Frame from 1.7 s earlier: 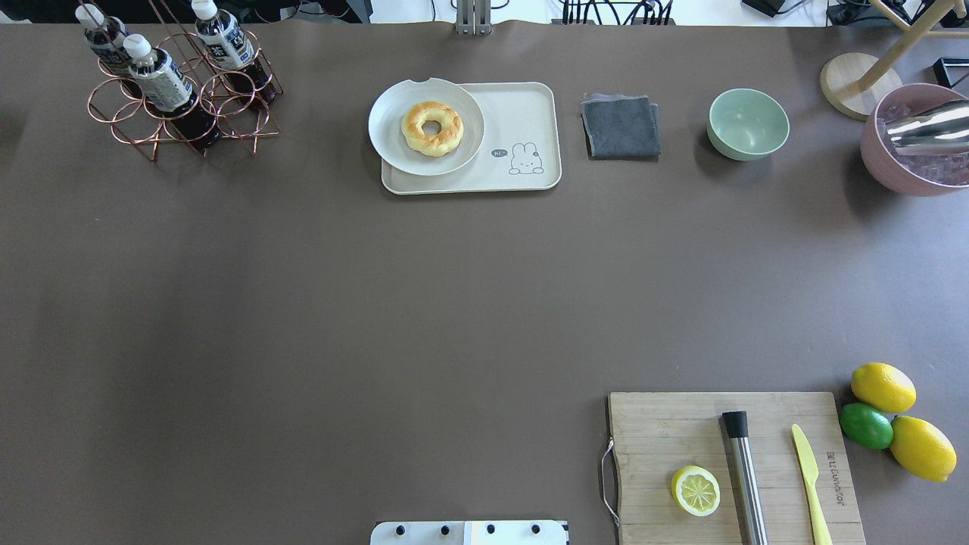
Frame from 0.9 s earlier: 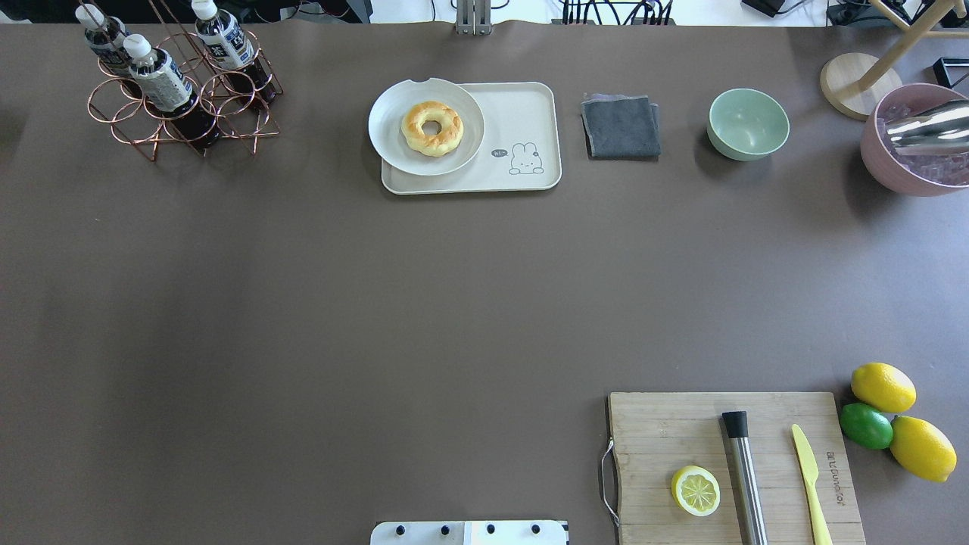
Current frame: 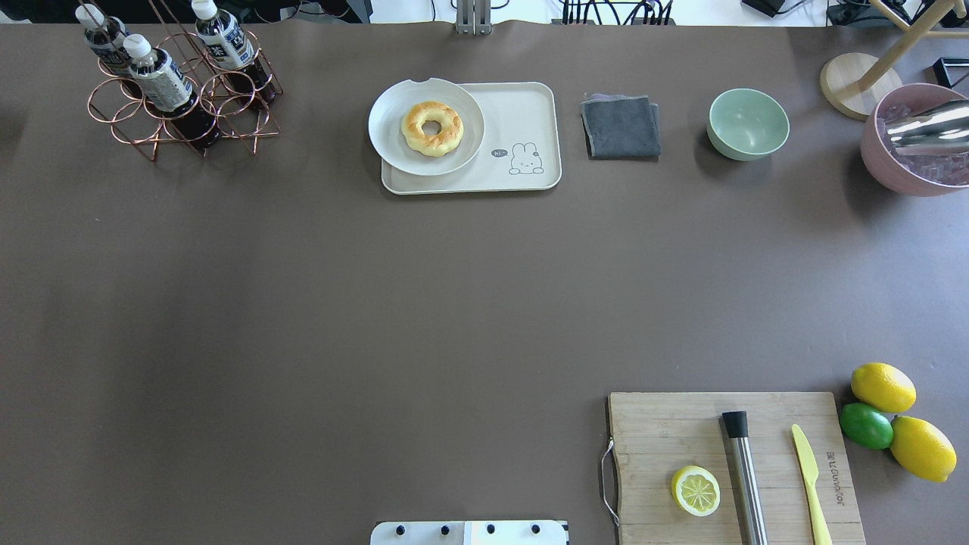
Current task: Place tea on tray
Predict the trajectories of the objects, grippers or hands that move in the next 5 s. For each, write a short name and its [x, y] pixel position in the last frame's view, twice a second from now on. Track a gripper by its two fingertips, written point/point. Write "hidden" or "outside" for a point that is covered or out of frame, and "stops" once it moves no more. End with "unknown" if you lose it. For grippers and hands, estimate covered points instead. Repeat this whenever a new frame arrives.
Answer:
robot's left gripper: outside outside outside outside outside outside outside/[9, 81] [22, 67]/[82, 89] [47, 60]/[107, 89] [89, 72]/[151, 87] [102, 56]/[164, 67]

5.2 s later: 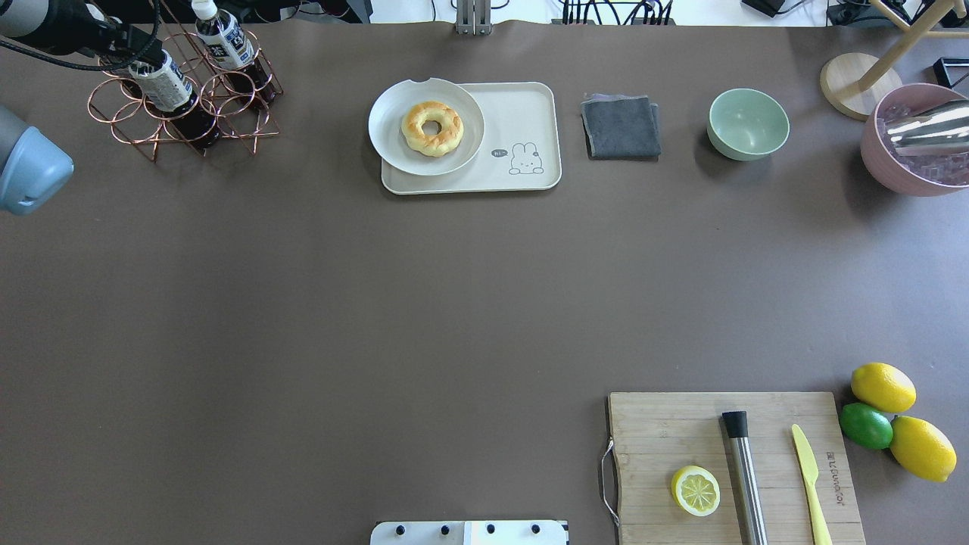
tea bottle with white cap: [174, 95] [174, 95] [174, 95] [174, 95] [175, 94] [175, 91] [172, 86] [144, 58] [143, 50] [212, 101] [281, 152]
robot's left gripper: [95, 50]/[158, 61] [102, 43]/[152, 51] [109, 38]/[156, 46] [113, 37]/[158, 44] [117, 38]/[159, 44] [131, 38]/[155, 42] [128, 29]/[150, 33] outside outside [53, 3]/[78, 4] [206, 91]/[231, 91]

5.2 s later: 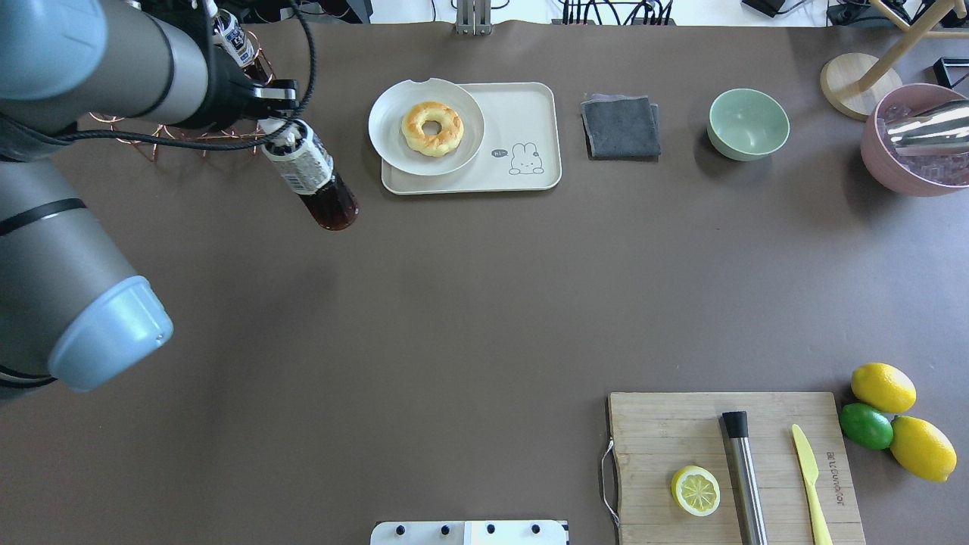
tea bottle with white cap: [310, 174] [422, 221] hidden hidden hidden hidden hidden [465, 277] stops
robot's left gripper: [260, 111]/[286, 111] [392, 161]/[418, 160] [454, 212]/[480, 213] [462, 225]/[487, 227] [458, 230]/[483, 233] [453, 233]/[478, 236] [443, 231]/[496, 236] [415, 212]/[489, 217] [287, 126]/[364, 131] [103, 62]/[184, 65] outside
robot's right gripper: outside outside outside outside outside outside outside outside outside [966, 96]/outside [754, 123]/[817, 131]

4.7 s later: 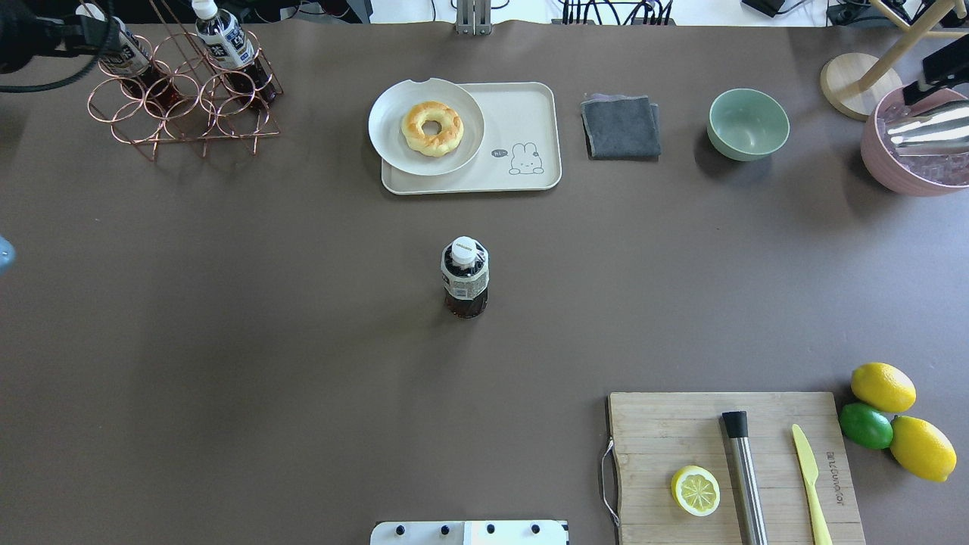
tea bottle with white cap: [465, 277] [465, 277] [465, 277] [465, 277] [465, 277] [465, 277] [465, 277] [465, 277] [465, 277] [461, 245] [508, 169]
robot's left gripper: [28, 50]/[111, 48] outside outside outside stops
robot's right gripper: [898, 103]/[958, 108] [668, 140]/[734, 150] [541, 202]/[611, 214] [472, 242]/[547, 249] [427, 247]/[499, 251] [425, 245]/[488, 248] [432, 250]/[483, 252] [439, 248]/[478, 249] [449, 244]/[474, 245] [444, 211]/[470, 213] [493, 126]/[519, 127]

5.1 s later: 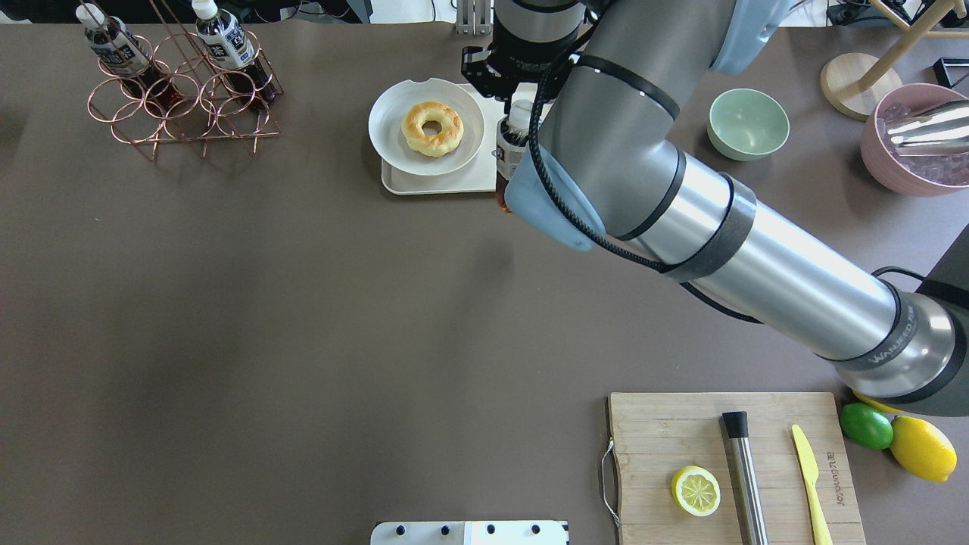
tea bottle with white cap: [516, 156] [542, 93] [541, 80] [531, 86] [527, 92] [530, 99] stops
robot's right gripper: [504, 112]/[530, 113] [532, 38]/[555, 39] [532, 30]/[553, 31] [518, 41]/[539, 43] [516, 48]/[537, 49] [514, 54]/[545, 56] [492, 41]/[553, 47] [532, 70]/[601, 79] [671, 120]/[748, 119] [884, 147]/[962, 127] outside

